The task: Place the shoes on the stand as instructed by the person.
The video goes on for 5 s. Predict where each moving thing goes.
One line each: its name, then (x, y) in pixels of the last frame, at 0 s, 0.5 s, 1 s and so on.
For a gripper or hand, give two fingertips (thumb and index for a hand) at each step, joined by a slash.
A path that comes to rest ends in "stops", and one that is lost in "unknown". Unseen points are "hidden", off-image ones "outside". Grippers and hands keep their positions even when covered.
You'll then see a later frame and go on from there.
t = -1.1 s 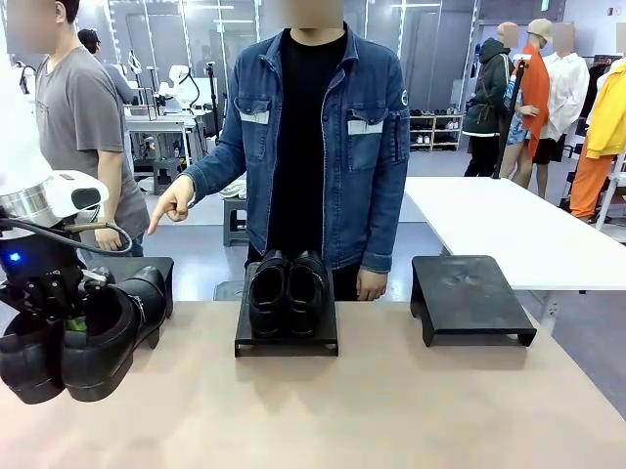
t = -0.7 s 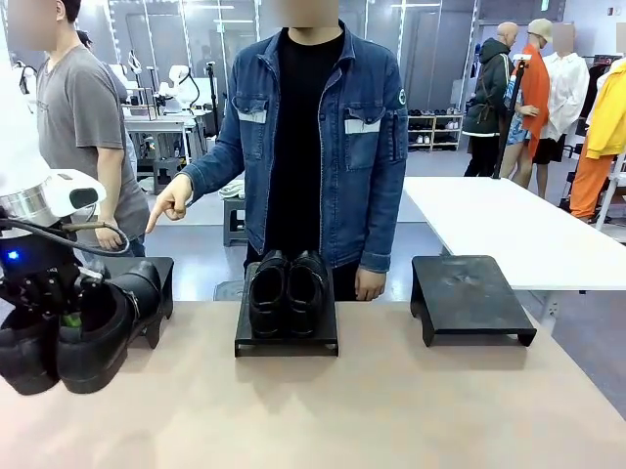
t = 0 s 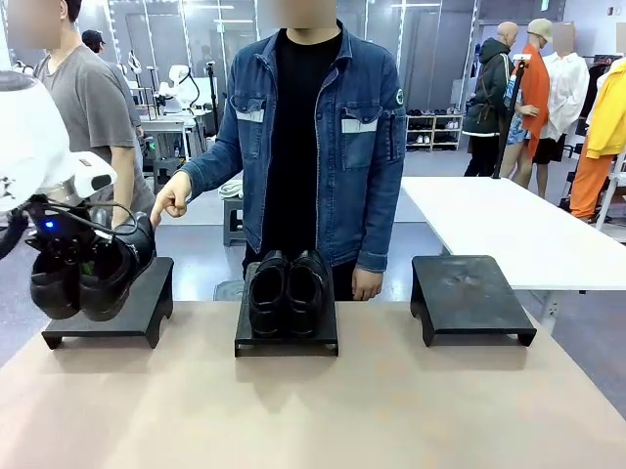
pair of black shoes: (93, 269) (99, 273) (104, 276) (109, 281) (109, 284) stops
hand on the left: (179, 210)/(151, 230) (173, 203)/(143, 221) (170, 196)/(138, 213) (173, 199)/(141, 218) (179, 200)/(154, 209) (185, 200)/(168, 199) (216, 232)/(202, 229) (241, 277)/(236, 278) (245, 280)/(241, 283) stops
hand on the right: (353, 292)/(356, 300) (352, 292)/(355, 300) (352, 292)/(355, 300) (352, 292)/(355, 300) (353, 292)/(355, 300) (353, 292)/(356, 300) (354, 293)/(357, 301) (358, 292)/(360, 300) (362, 290)/(365, 298) (370, 285)/(373, 291) (367, 287)/(370, 294)
robot's left gripper: (86, 270)/(82, 270) (93, 275)/(89, 275) (98, 279)/(95, 279) (104, 285)/(99, 285) (125, 280)/(86, 279) (122, 277)/(81, 276) (121, 278)/(78, 278) (122, 278)/(79, 278) (122, 278)/(79, 278) (101, 272)/(57, 274) (18, 276)/outside

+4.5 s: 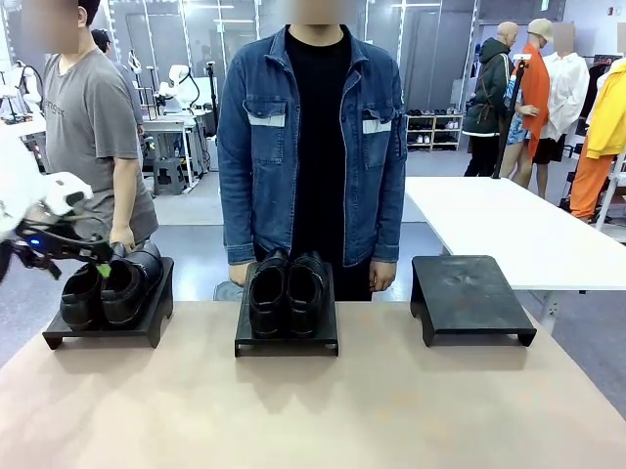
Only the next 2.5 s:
robot's left gripper: (101, 272)/(57, 274) (18, 276)/outside outside outside stops

